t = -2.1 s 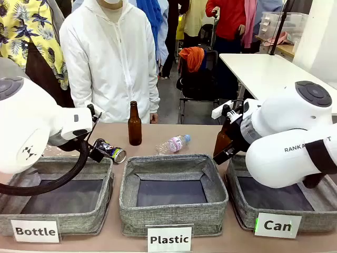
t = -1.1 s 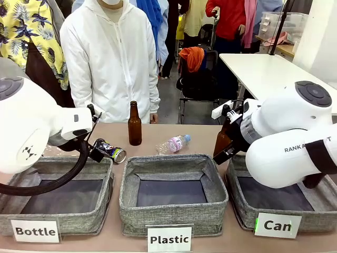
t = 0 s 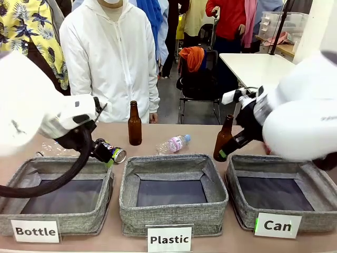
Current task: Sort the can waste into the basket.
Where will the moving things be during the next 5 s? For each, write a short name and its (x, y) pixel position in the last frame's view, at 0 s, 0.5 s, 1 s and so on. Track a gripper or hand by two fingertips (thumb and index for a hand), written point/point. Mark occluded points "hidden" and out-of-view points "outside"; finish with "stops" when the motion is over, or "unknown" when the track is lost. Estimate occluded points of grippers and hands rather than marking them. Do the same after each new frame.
large clear plastic bottle: (65, 139) (65, 139) (65, 139) (65, 139) (65, 139) (65, 139) (65, 139) (65, 139) (66, 135) (84, 108) (129, 145)
hand on the left: outside outside outside outside outside outside outside (89, 122)/(68, 125) (82, 116)/(65, 127) (98, 89)/(78, 101) (130, 117)/(115, 134)
hand on the right: (150, 121)/(152, 124) (150, 121)/(152, 124) (151, 121)/(152, 124) (151, 121)/(153, 124) (151, 121)/(153, 124) (153, 121)/(154, 124) (153, 120)/(155, 124) (153, 121)/(155, 124) (152, 122)/(154, 125) (157, 122)/(159, 125) (154, 122)/(156, 125)
robot's left gripper: (110, 164)/(90, 154) (73, 128)/(56, 131) outside outside outside outside stops
robot's right gripper: (242, 143)/(223, 153) (276, 131)/(257, 126) outside outside outside outside outside outside/(312, 120) (335, 133)/(309, 123) (300, 134)/(277, 128) (285, 146)/(264, 143)

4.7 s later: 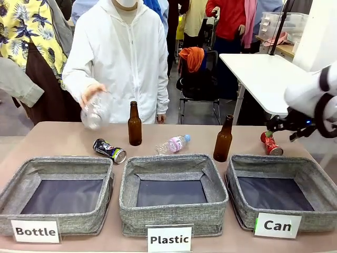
large clear plastic bottle: (96, 110) (151, 168) (155, 175) (159, 182) (161, 185) stops
crushed red can: (272, 143) (272, 143) (274, 144) (277, 144) (284, 139) (296, 132) (308, 137) (320, 150) (321, 155) (319, 166) (299, 173)
brown glass bottle: (223, 139) (223, 139) (223, 139) (223, 139) (223, 139) (223, 139) (223, 139) (223, 139) (223, 139) (222, 137) (192, 120)
hand on the left: (106, 91)/(86, 104) (146, 134)/(134, 153) (130, 121)/(123, 133) (115, 107)/(111, 113) (113, 106)/(112, 110) (120, 114)/(120, 118) outside outside outside outside outside
hand on the right: (158, 121)/(160, 124) (151, 122)/(153, 125) (150, 123)/(152, 126) (149, 124)/(151, 127) (149, 124)/(152, 128) (151, 124)/(153, 128) (160, 121)/(163, 124) (175, 115)/(179, 118) (210, 122)/(228, 122) (221, 123)/(232, 124) (195, 110)/(199, 113)
robot's right gripper: (289, 141)/(268, 136) (283, 146)/(263, 144) (278, 148)/(264, 146) (277, 147)/(267, 146) (274, 145)/(273, 145) (284, 132)/(284, 132) (305, 163)/(305, 163) (321, 175)/(321, 175) (315, 170)/(320, 173) (309, 166)/(319, 171) (308, 160)/(327, 168)

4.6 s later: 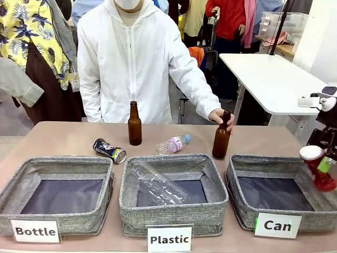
crushed red can: (318, 168) (295, 174) (271, 180) (262, 182) stops
brown glass bottle: (222, 136) (185, 116) (148, 97) (108, 90) (71, 142) (70, 180) (85, 192) (87, 193) (90, 194) stops
hand on the left: outside outside (126, 83)/(133, 98) (103, 85)/(114, 97) (74, 126)/(68, 140) (60, 150)/(57, 161) (68, 146)/(75, 151) (94, 124)/(98, 129) (121, 102)/(122, 108) (118, 103)/(121, 109) (124, 112)/(122, 119)
hand on the right: (221, 123)/(231, 124) (189, 106)/(190, 110) (156, 90)/(150, 97) (147, 110)/(146, 115) (151, 121)/(153, 124) (152, 122)/(154, 125) (151, 122)/(153, 126) (151, 123)/(154, 126) (152, 123)/(154, 126) (148, 124)/(151, 127) (153, 124)/(155, 128)
robot's left gripper: outside outside outside outside outside outside outside outside outside outside (3, 99)/(2, 123)
robot's right gripper: (309, 165)/(321, 170) (308, 160)/(328, 168) (305, 152)/(315, 147) (286, 117)/(288, 92) (273, 102)/(277, 75) (276, 106)/(280, 79) stops

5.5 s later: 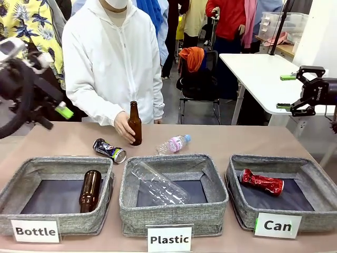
brown glass bottle: (135, 124) (133, 118) (83, 140) (52, 189) (53, 190) (55, 190) stops
hand on the left: (132, 121)/(135, 134) (134, 119)/(135, 131) (86, 130)/(72, 146) (59, 176)/(39, 188) (86, 147)/(75, 157) (112, 118)/(110, 126) (128, 101)/(132, 108) outside outside outside outside
hand on the right: (155, 125)/(157, 128) (156, 125)/(158, 128) (156, 125)/(158, 128) (154, 123)/(156, 126) (152, 123)/(154, 126) (150, 123)/(152, 126) (153, 123)/(155, 126) (163, 121)/(166, 124) (173, 120)/(177, 122) (178, 127)/(185, 131) (178, 129)/(184, 135)
robot's left gripper: (70, 118)/(53, 128) outside outside outside outside outside (27, 104)/(9, 118) (86, 132)/(66, 129) (101, 130)/(83, 124) (102, 134)/(87, 125) (98, 135)/(103, 120)

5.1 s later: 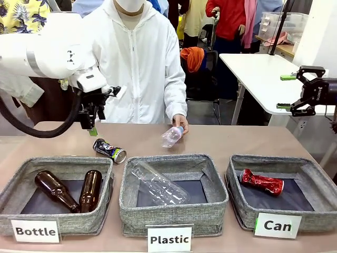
black and green can: (110, 150) (110, 150) (110, 150) (110, 150) (110, 150) (110, 150) (110, 147) (111, 143) (91, 129) (77, 157) (83, 155)
small plastic bottle with blue cap: (172, 137) (189, 160) (193, 184) (191, 188) stops
hand on the right: (178, 127)/(184, 133) (187, 133)/(180, 137) (183, 123)/(181, 130) (156, 124)/(160, 128) (151, 126)/(153, 129) (153, 125)/(156, 128) (153, 126)/(156, 128) (153, 126)/(155, 129) stops
robot's left gripper: (95, 135)/(104, 120) (89, 130)/(110, 117) (91, 133)/(112, 120) (91, 145)/(112, 134) (102, 154)/(120, 143) (107, 155)/(119, 148) (108, 156)/(117, 151) (108, 152)/(115, 148) (86, 140)/(94, 135) (78, 170)/(84, 162) (82, 170)/(87, 162)

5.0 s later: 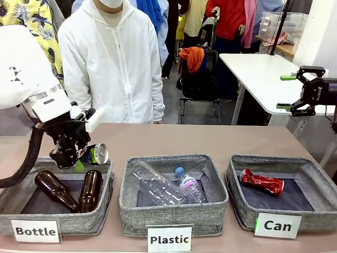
black and green can: (83, 155) (182, 145) (266, 139) (287, 157) (284, 163) (281, 168) (279, 173) (276, 177) stops
robot's left gripper: (82, 170)/(87, 162) (169, 169)/(172, 160) (275, 154)/(270, 145) (292, 170)/(286, 162) (296, 172)/(281, 154) (294, 174)/(280, 155) (287, 168)/(271, 148) (241, 152)/(217, 139) (160, 124)/(143, 128) (66, 112)/(67, 128) (51, 104)/(57, 125)
robot's right gripper: (276, 105)/(280, 79) (318, 116)/(313, 89) outside outside outside outside outside (328, 129)/(324, 106) (277, 123)/(277, 97) (237, 125)/(239, 98) (237, 128)/(240, 101)

